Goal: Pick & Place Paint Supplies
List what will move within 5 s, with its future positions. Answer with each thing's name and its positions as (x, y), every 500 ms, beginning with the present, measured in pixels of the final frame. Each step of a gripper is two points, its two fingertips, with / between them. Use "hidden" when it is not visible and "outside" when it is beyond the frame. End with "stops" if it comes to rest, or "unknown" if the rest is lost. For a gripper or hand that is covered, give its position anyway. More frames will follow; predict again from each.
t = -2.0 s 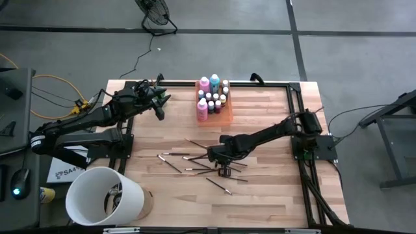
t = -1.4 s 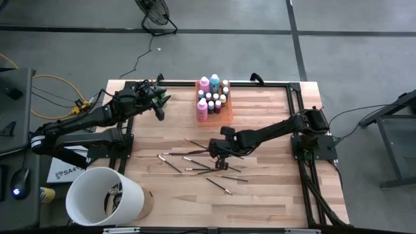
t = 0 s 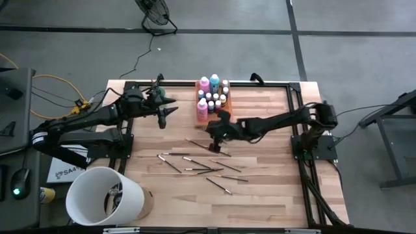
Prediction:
thin dark paintbrush: (209, 134) (202, 119) (198, 113) (191, 112) (191, 110) (191, 110) (179, 95) (167, 89) (160, 88) (158, 87) (157, 88)
robot's left gripper: (176, 100)/(178, 106) (188, 106)/(188, 117) (193, 105)/(194, 116) (193, 105)/(194, 116) (193, 107)/(193, 109) (193, 108)/(193, 109) (177, 91)/(177, 91) (167, 89)/(167, 90) (159, 85)/(159, 86) stops
robot's right gripper: (206, 130)/(206, 130) (199, 112)/(199, 112) (198, 109)/(198, 109) (191, 106)/(191, 106) (191, 107)/(191, 106) (191, 108)/(191, 106) (202, 103)/(203, 93) (220, 101)/(222, 92) (223, 104)/(226, 95) stops

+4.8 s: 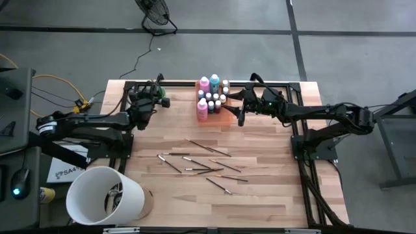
robot's left gripper: (155, 86)/(155, 86) (155, 86)/(156, 86) (153, 86)/(160, 86) (151, 81)/(161, 83) (156, 78)/(165, 82) (163, 80)/(170, 87) (170, 81)/(176, 91) (166, 83)/(171, 94) (164, 85)/(169, 96) stops
robot's right gripper: (223, 105)/(226, 96) (223, 106)/(225, 97) (223, 106)/(225, 97) (224, 109)/(226, 100) (232, 118)/(234, 109) (232, 134)/(232, 124) (226, 160)/(227, 150) (218, 179)/(219, 169) (217, 183)/(217, 176) (216, 179)/(217, 175) (215, 177)/(215, 172)

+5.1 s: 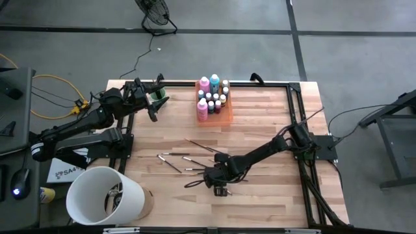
orange-tipped black paintbrush: (231, 178) (231, 178) (232, 175) hidden (209, 138) (200, 122) (191, 110) (186, 107) (184, 106) stops
robot's left gripper: (164, 86)/(169, 96) (164, 86)/(169, 96) (164, 86)/(169, 96) (164, 86)/(169, 96) (164, 87)/(169, 97) (170, 92)/(173, 103) (180, 98)/(181, 109) (182, 100)/(183, 111) (185, 102)/(185, 114) (187, 104)/(187, 112) (187, 108)/(187, 108)
robot's right gripper: (214, 176)/(214, 171) (216, 173)/(216, 171) (217, 175)/(217, 175) (213, 171)/(213, 171) (206, 143)/(206, 143) (202, 116)/(202, 116) (187, 106)/(187, 106) (185, 102)/(185, 102) stops

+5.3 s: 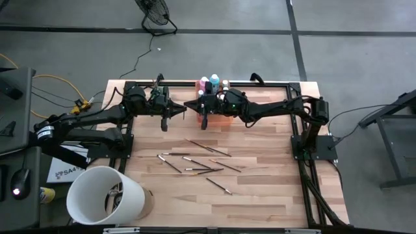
orange-tipped black paintbrush: (184, 110) (181, 104) (172, 94) (165, 89) (161, 87) (159, 86) hidden hidden hidden hidden hidden
robot's left gripper: (187, 108)/(187, 108) (185, 104)/(185, 104) (174, 88)/(174, 88) (164, 84)/(164, 84) (159, 84)/(159, 84) (155, 82)/(156, 82) (155, 82)/(155, 82) (155, 83)/(156, 83) (153, 82)/(159, 84) (148, 81)/(160, 83) (150, 79)/(162, 81)
robot's right gripper: (185, 103)/(185, 103) (196, 108)/(197, 99) (217, 111)/(220, 102) (228, 116)/(231, 108) (227, 122)/(230, 113) stops

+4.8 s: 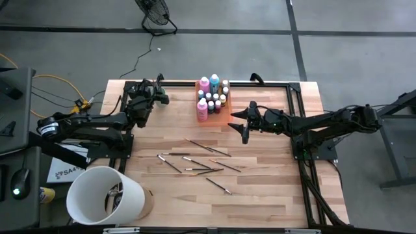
robot's left gripper: (149, 82)/(160, 83) (153, 75)/(165, 78) (158, 77)/(168, 83) (158, 77)/(168, 83) stops
robot's right gripper: (228, 123)/(230, 115) (228, 127)/(230, 119) (236, 140)/(238, 131) (227, 157)/(229, 148) (211, 160)/(213, 152) (210, 162)/(212, 157) (210, 161)/(211, 158) (210, 162)/(210, 159) (211, 162)/(211, 161) (212, 163)/(212, 163) (206, 159)/(206, 159)

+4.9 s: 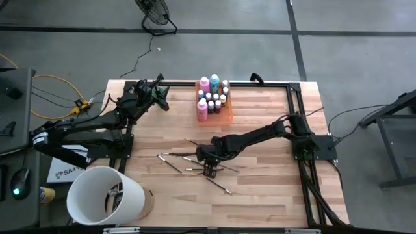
orange-tipped black paintbrush: (223, 166) hidden hidden (178, 109) (178, 110) (179, 111) (173, 104) (165, 96) (159, 89) hidden hidden
robot's left gripper: (159, 80)/(169, 86) (166, 84)/(174, 92) (179, 102)/(180, 115) (179, 103)/(180, 116) (179, 104)/(179, 113) (179, 108)/(179, 108) (176, 95)/(176, 95) (161, 83)/(161, 83) (156, 83)/(156, 83) (154, 83)/(156, 83) (150, 82)/(159, 83)
robot's right gripper: (208, 161)/(208, 161) (202, 134)/(202, 134) (185, 110)/(185, 110) (175, 106)/(175, 106) (173, 106)/(173, 106) (173, 105)/(173, 105) (189, 103)/(192, 94) (213, 103)/(219, 94) (217, 112)/(222, 103) (216, 115)/(221, 105) (216, 116)/(221, 106)

